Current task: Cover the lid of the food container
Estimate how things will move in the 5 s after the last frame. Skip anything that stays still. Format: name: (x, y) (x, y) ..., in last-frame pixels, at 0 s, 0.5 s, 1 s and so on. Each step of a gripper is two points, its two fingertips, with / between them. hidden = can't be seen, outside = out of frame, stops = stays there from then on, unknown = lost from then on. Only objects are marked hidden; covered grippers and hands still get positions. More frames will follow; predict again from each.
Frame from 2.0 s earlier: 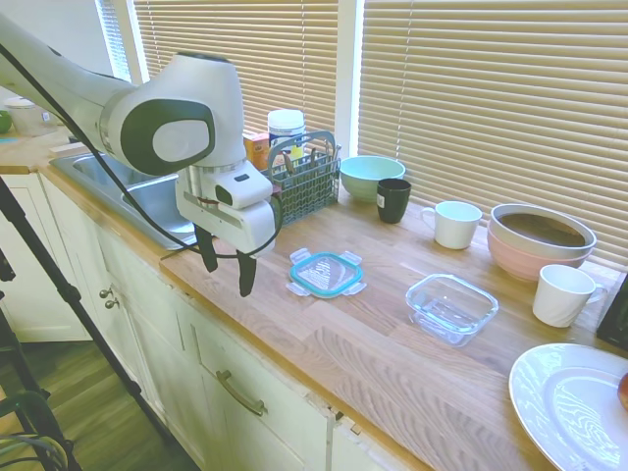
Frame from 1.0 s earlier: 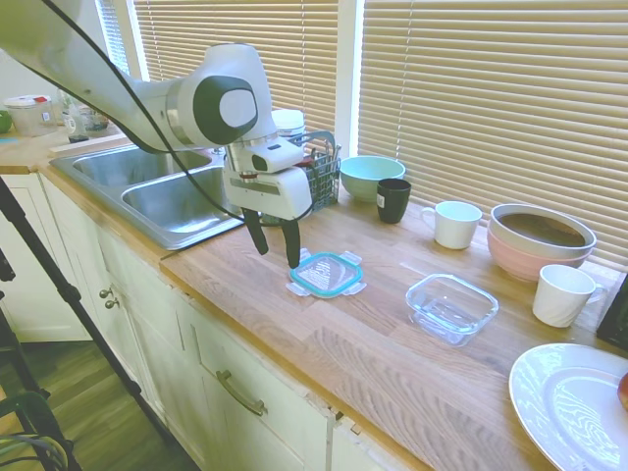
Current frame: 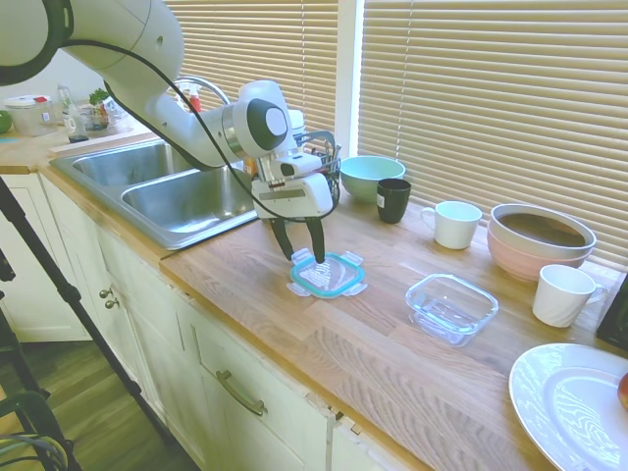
clear lid with teal rim: (327, 275) (328, 275) (329, 276) (333, 278) (338, 281) (337, 277) (328, 266) (324, 255) (322, 246) (343, 244) (377, 248)
gripper: (318, 257)/(293, 255) (325, 256)/(300, 256) (330, 254)/(305, 254) (328, 256)/(304, 257) (323, 260)/(308, 260) (319, 262)/(315, 262) (315, 248)/(315, 248) (297, 213)/(297, 213) (310, 206)/(310, 206) (341, 210)/(341, 210) (388, 216)/(388, 216)

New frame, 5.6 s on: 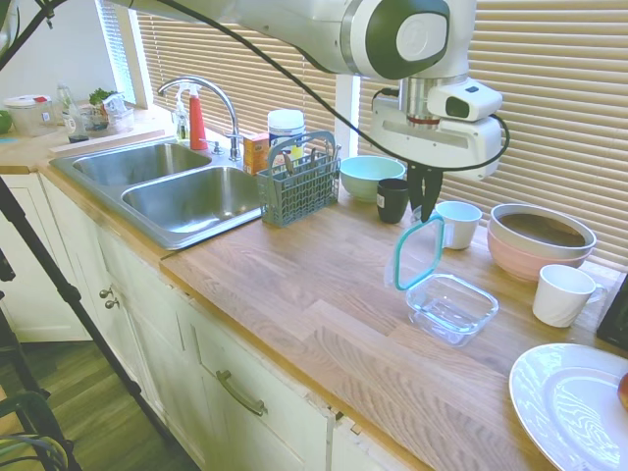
clear lid with teal rim: (419, 252) (421, 255) (425, 257) (430, 260) (439, 273) (445, 283) (451, 291) (452, 296) (450, 296) (447, 293) (445, 291)
gripper: (421, 215)/(421, 215) (424, 216)/(424, 216) (437, 223)/(437, 223) (447, 229)/(447, 229) (466, 254)/(466, 254) (483, 277)/(483, 277) (493, 295)/(493, 295) (491, 313)/(491, 313) (486, 314)/(486, 314) (484, 312)/(484, 312) (478, 308)/(478, 308)

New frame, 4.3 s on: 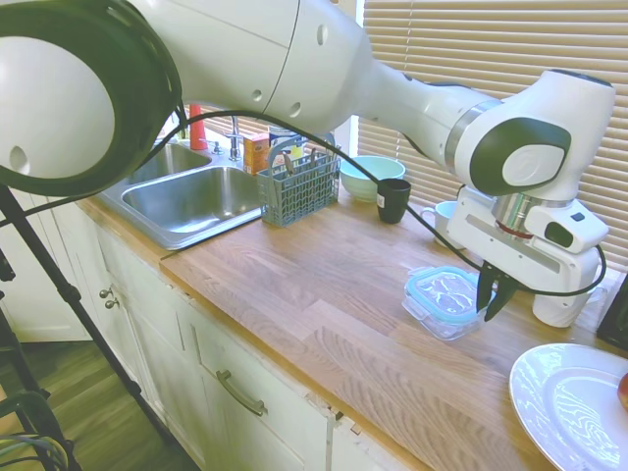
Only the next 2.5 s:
clear lid with teal rim: (448, 294) (446, 292) (444, 290) (441, 288) (437, 287) (436, 286)
glass food container: (448, 305) (446, 303) (443, 301) (440, 299) (436, 297) (435, 295)
gripper: (485, 312)/(485, 312) (481, 310)/(481, 310) (477, 308)/(477, 308) (483, 315)/(470, 305) (490, 293)/(461, 272) (425, 240)/(388, 217)

